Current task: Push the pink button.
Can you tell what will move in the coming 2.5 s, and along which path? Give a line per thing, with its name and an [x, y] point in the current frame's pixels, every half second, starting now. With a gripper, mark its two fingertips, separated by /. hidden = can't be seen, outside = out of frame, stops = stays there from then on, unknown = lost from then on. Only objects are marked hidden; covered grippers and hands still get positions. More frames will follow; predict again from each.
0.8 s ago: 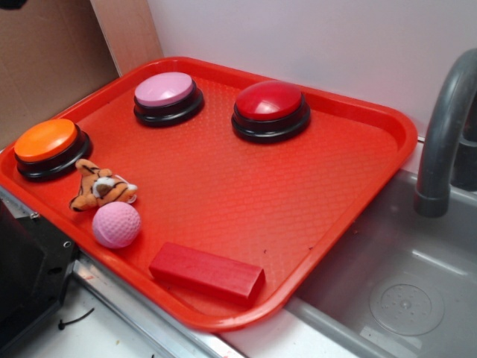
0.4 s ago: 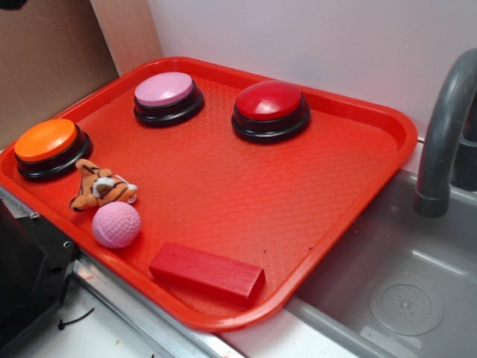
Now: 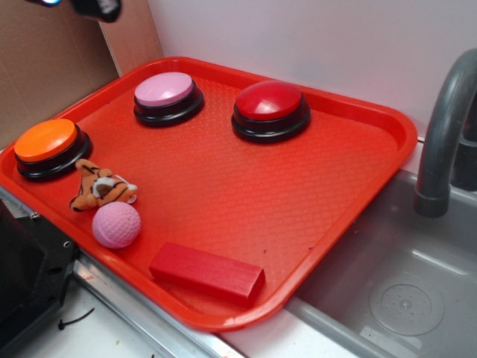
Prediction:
robot's right gripper: [56, 6]/[104, 16] [108, 56]/[154, 63] [131, 77]/[173, 84] [138, 76]/[179, 83] [118, 47]/[161, 54] [106, 38]/[151, 43]

